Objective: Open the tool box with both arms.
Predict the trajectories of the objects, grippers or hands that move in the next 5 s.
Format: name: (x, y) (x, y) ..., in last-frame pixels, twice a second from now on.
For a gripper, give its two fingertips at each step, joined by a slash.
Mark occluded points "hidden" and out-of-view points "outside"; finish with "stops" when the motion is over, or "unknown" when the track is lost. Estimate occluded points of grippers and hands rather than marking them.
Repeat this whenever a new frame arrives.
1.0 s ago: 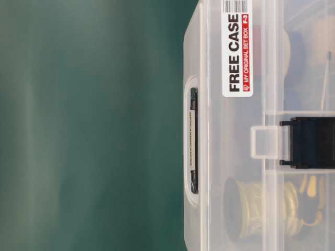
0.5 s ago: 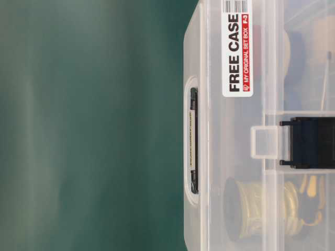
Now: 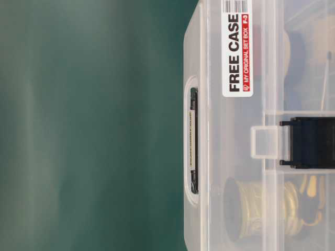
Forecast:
translucent plastic toolbox lid: (229, 133) (229, 133) (229, 132) (210, 133) (183, 134) (166, 135) (164, 137) (168, 138) (174, 138) (183, 138) (183, 138)
left gripper: outside outside outside outside outside outside (143, 245)/(139, 247) (148, 239)/(144, 241) outside outside outside
right gripper: outside outside (202, 6)/(205, 3) (181, 5)/(185, 2) (162, 8)/(166, 5) (151, 15)/(155, 13) (150, 29)/(155, 27) (154, 39)/(159, 37) (159, 35)/(164, 32) (164, 23)/(168, 21) (174, 27)/(179, 24)

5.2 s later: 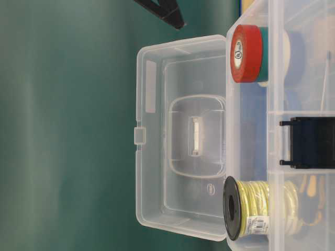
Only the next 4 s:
right gripper: (178, 29)/(184, 26) (184, 27)/(198, 18) outside outside outside outside outside outside outside

